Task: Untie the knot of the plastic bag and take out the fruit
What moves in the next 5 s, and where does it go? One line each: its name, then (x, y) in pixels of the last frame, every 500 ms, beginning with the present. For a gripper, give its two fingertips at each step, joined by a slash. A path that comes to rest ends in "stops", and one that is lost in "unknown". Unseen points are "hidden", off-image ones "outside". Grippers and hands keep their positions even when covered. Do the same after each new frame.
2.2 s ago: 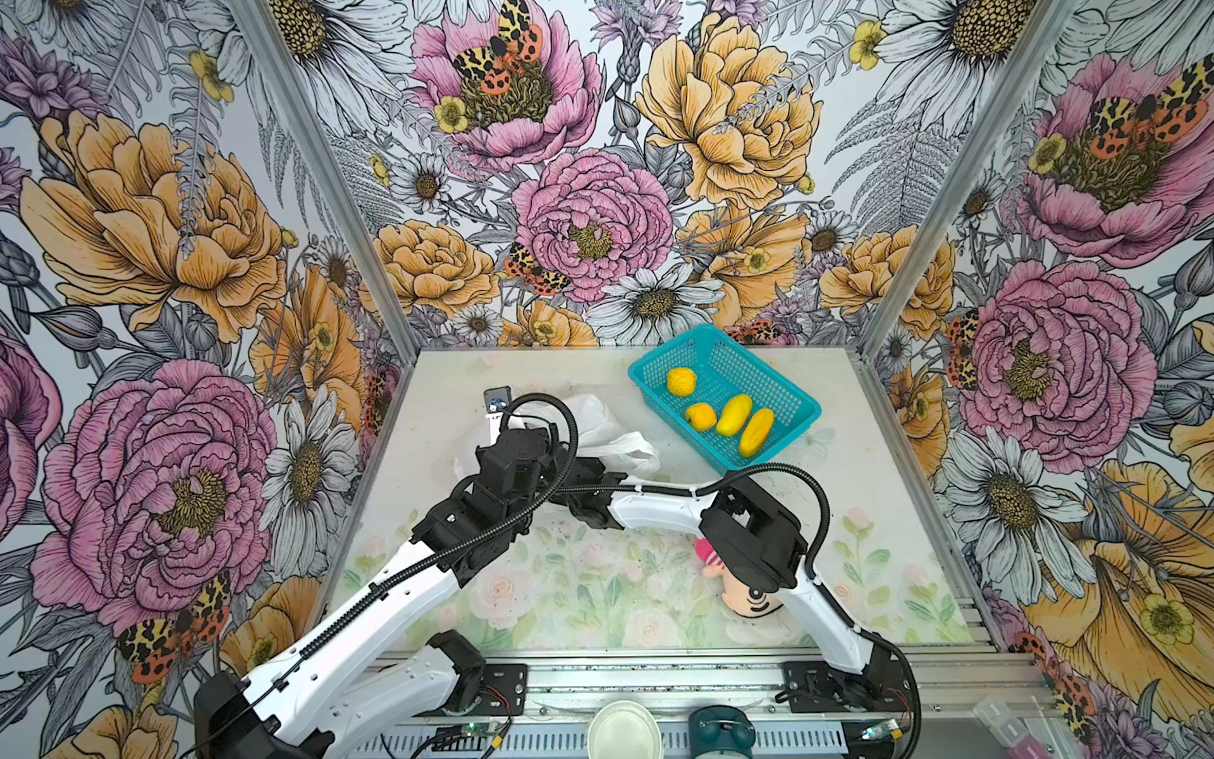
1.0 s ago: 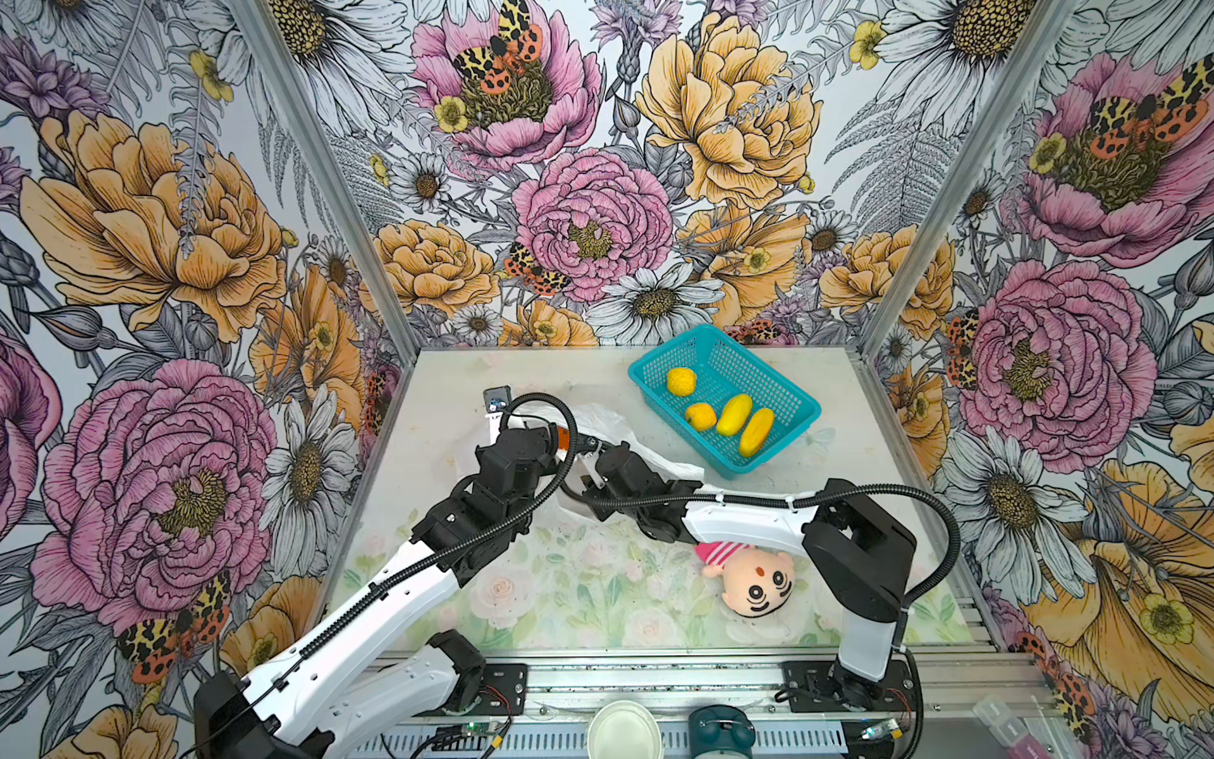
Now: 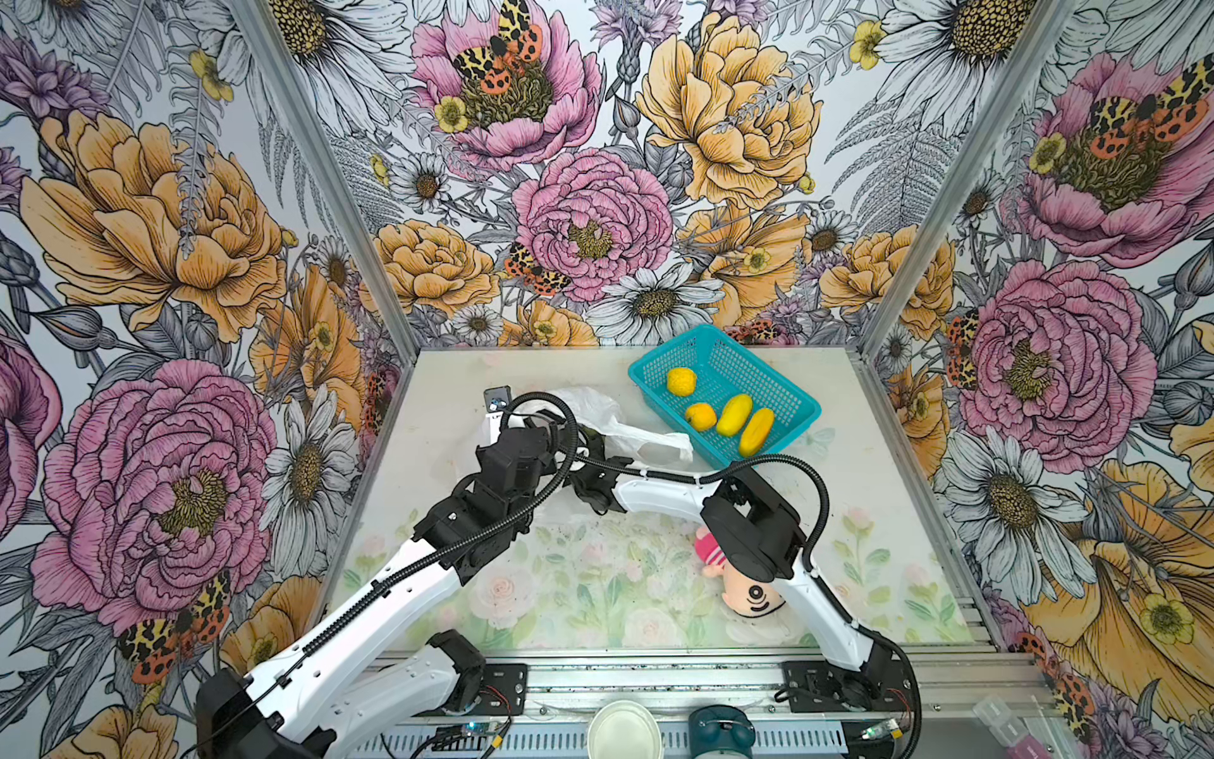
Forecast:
orange fruit: hidden hidden (560, 435) hidden hidden hidden hidden (569, 444) (579, 457) (618, 443) (691, 404)
robot's right gripper: (555, 453)/(588, 440) (562, 451)/(579, 444) (584, 451)/(593, 447) (548, 437)/(575, 426) (536, 429)/(568, 418) (555, 440)/(586, 430) (558, 436)/(582, 429) (574, 462)/(596, 452) (566, 484)/(587, 465) (600, 467)/(622, 445) (723, 400)/(753, 394)

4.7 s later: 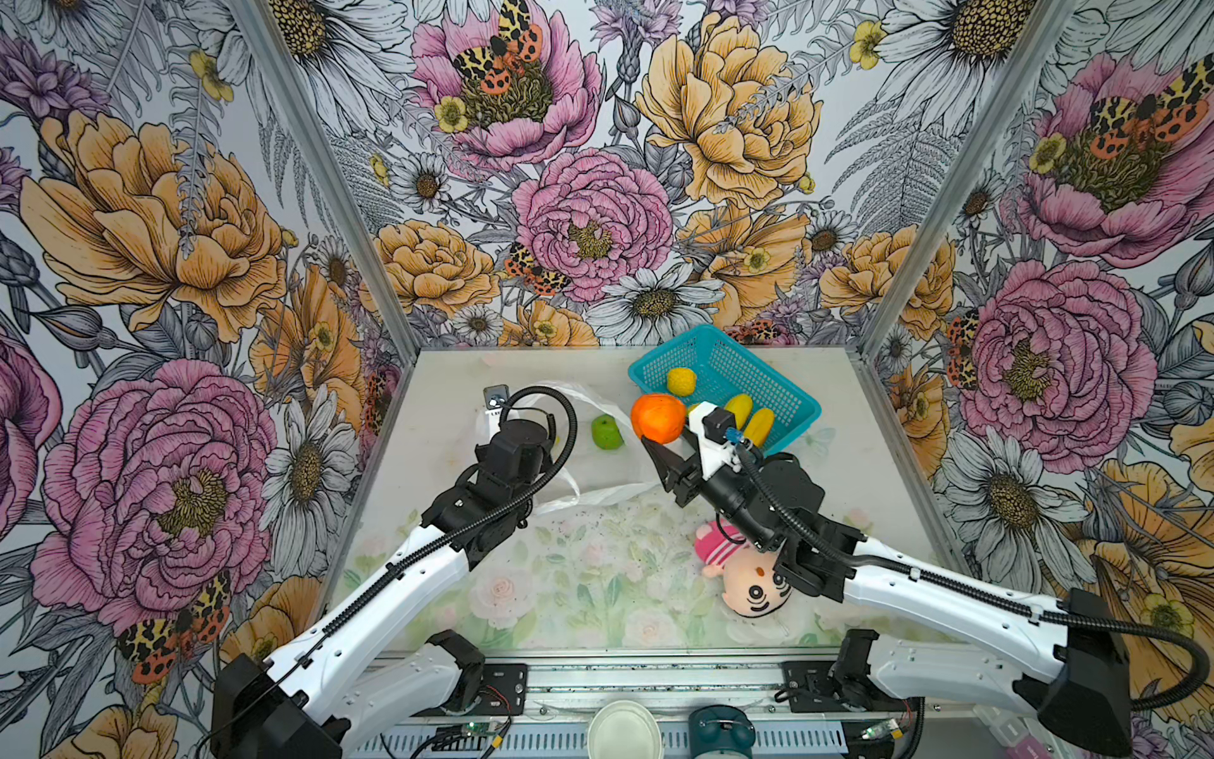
orange fruit: (658, 417) (713, 395) (736, 380) (729, 377) (725, 384) stops
robot's right gripper: (644, 437)/(670, 418) (746, 394)/(774, 393) (716, 387)/(740, 390) (719, 383)/(741, 386) (718, 385)/(749, 389) (730, 384)/(759, 388) (632, 437)/(645, 427) (584, 465)/(590, 459) (590, 452)/(596, 447) (587, 460)/(599, 452) (583, 445)/(615, 428)

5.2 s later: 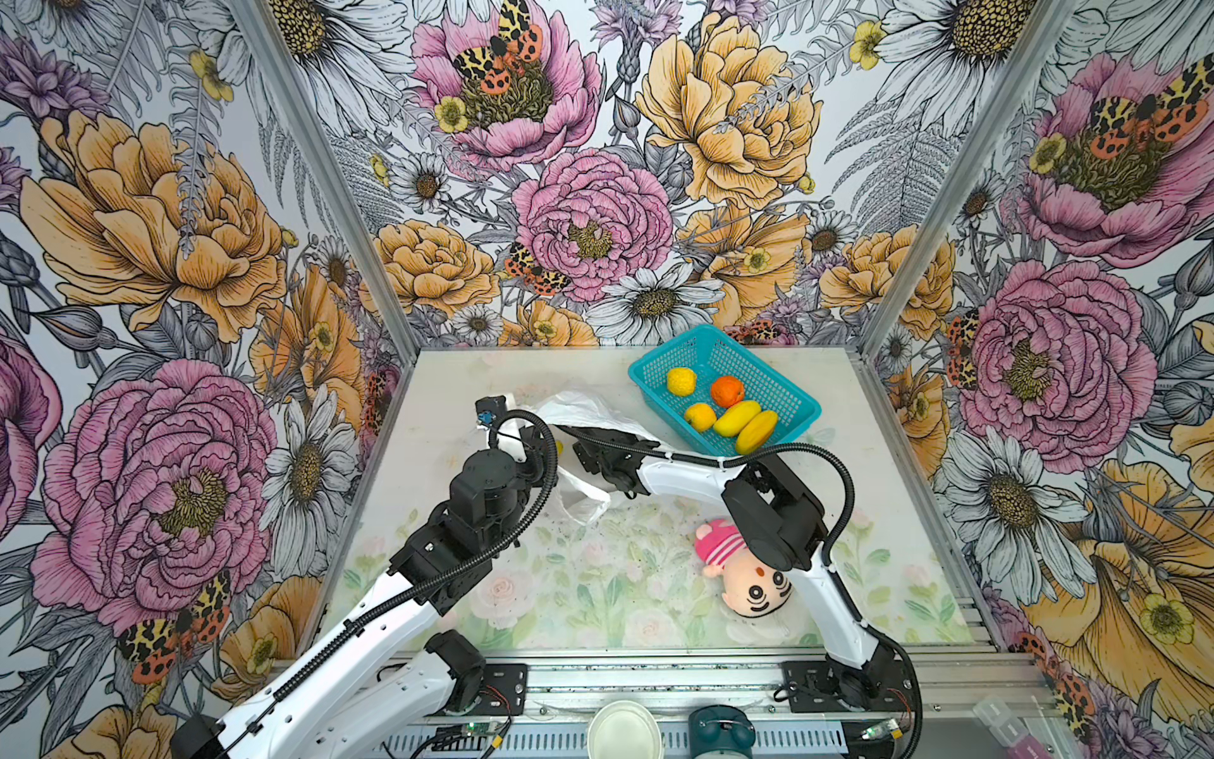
white plastic bag: (586, 455) (584, 450) (588, 448) (582, 438) (588, 436) (592, 444) (589, 456) (586, 468) (579, 482) (569, 491) (569, 507)
green fruit: hidden hidden (603, 423) (596, 419) hidden (586, 416) (588, 427) (590, 439) (590, 442) (577, 472) (584, 467)
long yellow fruit: (552, 450) (554, 450) (552, 444) (556, 446) hidden hidden hidden hidden (567, 478) hidden hidden
robot's left gripper: (538, 423)/(539, 423) (540, 423)/(540, 423) (531, 430)/(532, 430) (537, 429)/(537, 428) (549, 428)/(550, 428) (541, 427)/(542, 427) (534, 427)/(535, 427) (581, 426)/(581, 426) (510, 461)/(510, 461) (501, 431)/(502, 431) (500, 476)/(500, 476)
robot's right gripper: (588, 442)/(620, 426) (603, 436)/(623, 428) (622, 447)/(634, 443) (586, 424)/(615, 417) (582, 434)/(609, 428) (608, 446)/(625, 442) (608, 436)/(627, 433) (592, 465)/(621, 460) (578, 467)/(609, 461) (513, 512)/(543, 496) (533, 495)/(568, 480)

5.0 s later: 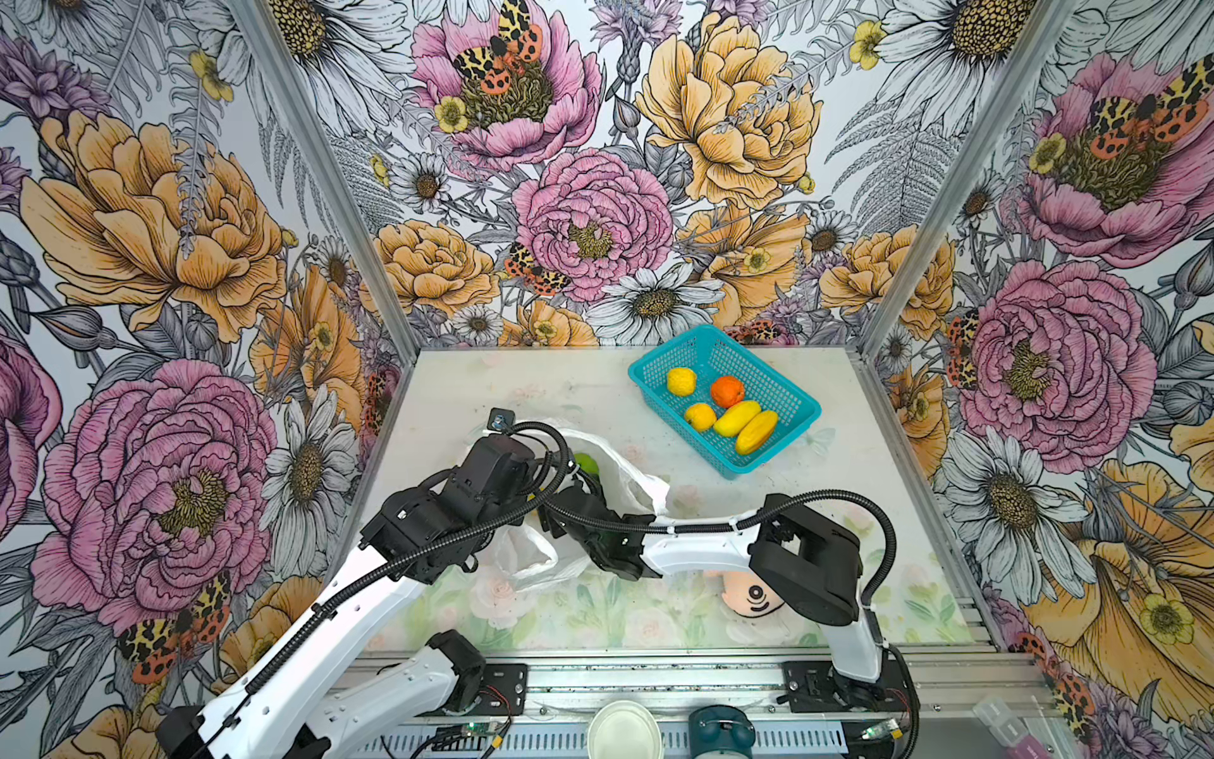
white plastic bag: (569, 507) (572, 497) (580, 490) (587, 496) (596, 503) (598, 508) (598, 512) (603, 510) (602, 511) (601, 516) (595, 521)
green fruit: (584, 467) (582, 463) hidden hidden (561, 493) (572, 499) (586, 507) (595, 507) (603, 514) stops
long yellow fruit: hidden (548, 503) (554, 498) (554, 506) (549, 527) (553, 528) (561, 522) stops
robot's left gripper: (500, 476)/(501, 476) (510, 477)/(510, 477) (533, 483)/(534, 483) stops
robot's right gripper: (536, 493)/(572, 478) (558, 472)/(594, 459) (558, 463)/(590, 451) (569, 472)/(594, 462) (552, 497)/(575, 476) (563, 514)/(584, 491) (579, 509)/(598, 488) (583, 501)/(607, 477) (587, 520)/(610, 495) (592, 529)/(618, 496) (578, 567)/(598, 526)

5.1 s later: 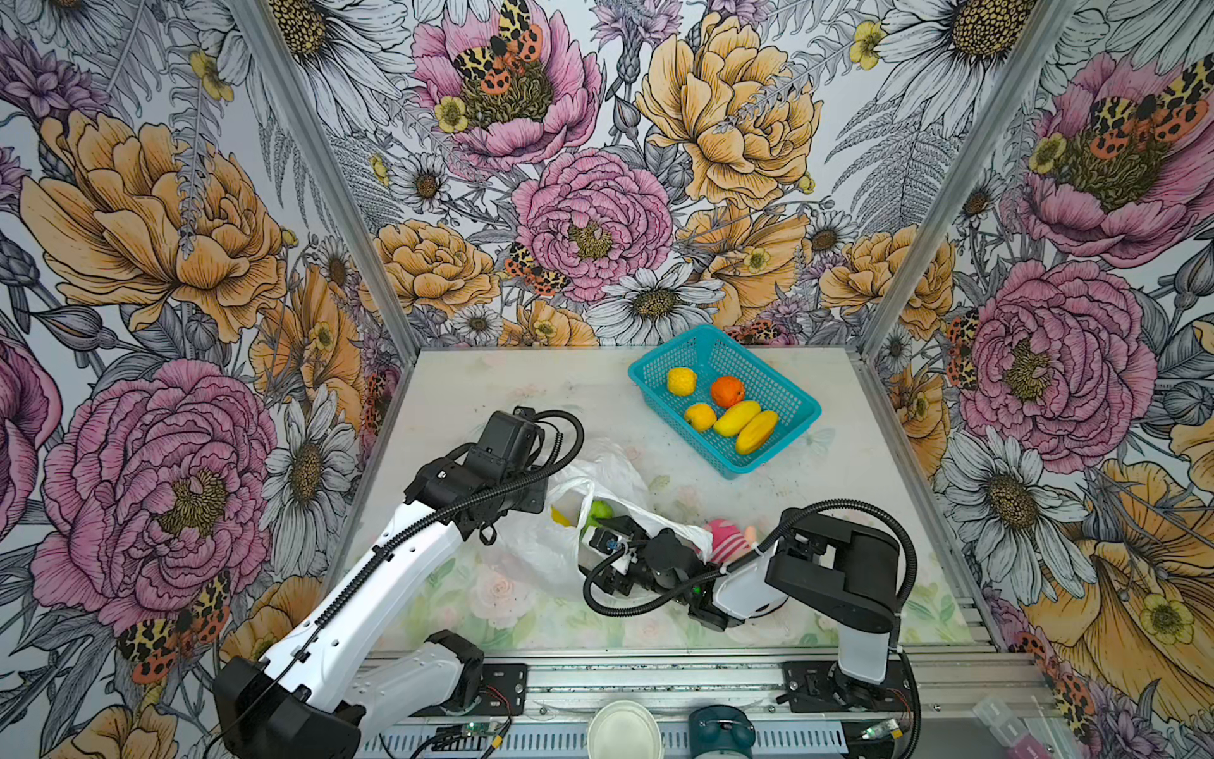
green fruit: (601, 514) (595, 509) (588, 505) (599, 507) (631, 488) (726, 415) (731, 413) (722, 402) (711, 370) (707, 386) (706, 400)
robot's right gripper: (578, 563)/(599, 522) (589, 519)/(618, 489) (582, 508)/(606, 488) (589, 523)/(606, 504) (614, 505)/(632, 483) (724, 418)/(748, 413) (718, 428)/(739, 427) (715, 415)/(735, 415) (700, 381)/(719, 382) (701, 390)/(733, 391) (707, 395)/(740, 389)

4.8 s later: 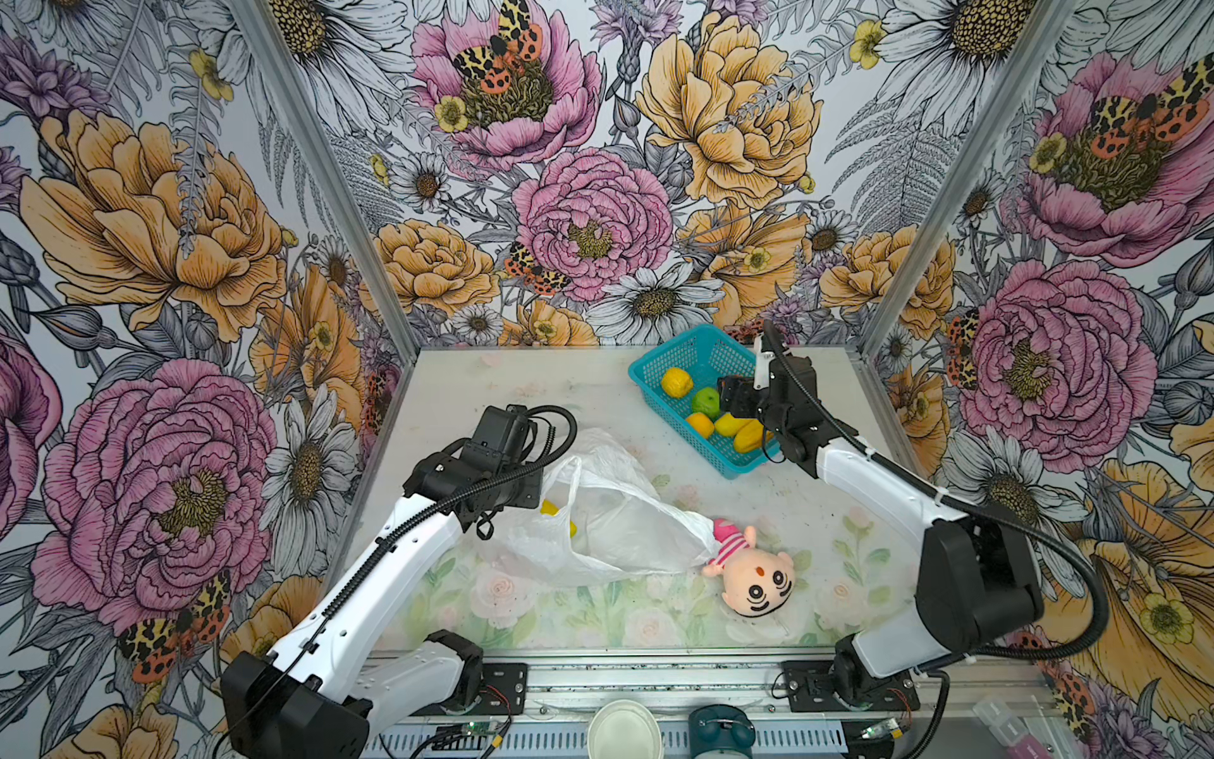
white plastic bag: (596, 510) (596, 510) (589, 508) (569, 490) (583, 493) (588, 490) stops
long yellow fruit: (558, 518) (558, 518) (557, 514) hidden (563, 501) (558, 499) (556, 492) (554, 484) (554, 482) (565, 478) (610, 472)
robot's left gripper: (524, 482)/(524, 482) (523, 482)/(524, 482) (524, 482)/(524, 482) (516, 455)/(516, 455) (552, 432)/(552, 432) (537, 470)/(537, 470) stops
robot's right gripper: (718, 382)/(755, 383) (666, 447)/(684, 431) (614, 536)/(621, 515) (592, 534)/(600, 507) (616, 517)/(630, 482) (596, 553)/(605, 518) (570, 531)/(582, 504) (538, 494)/(567, 473) (539, 493)/(558, 481) (564, 490)/(576, 482) (582, 493)/(592, 484)

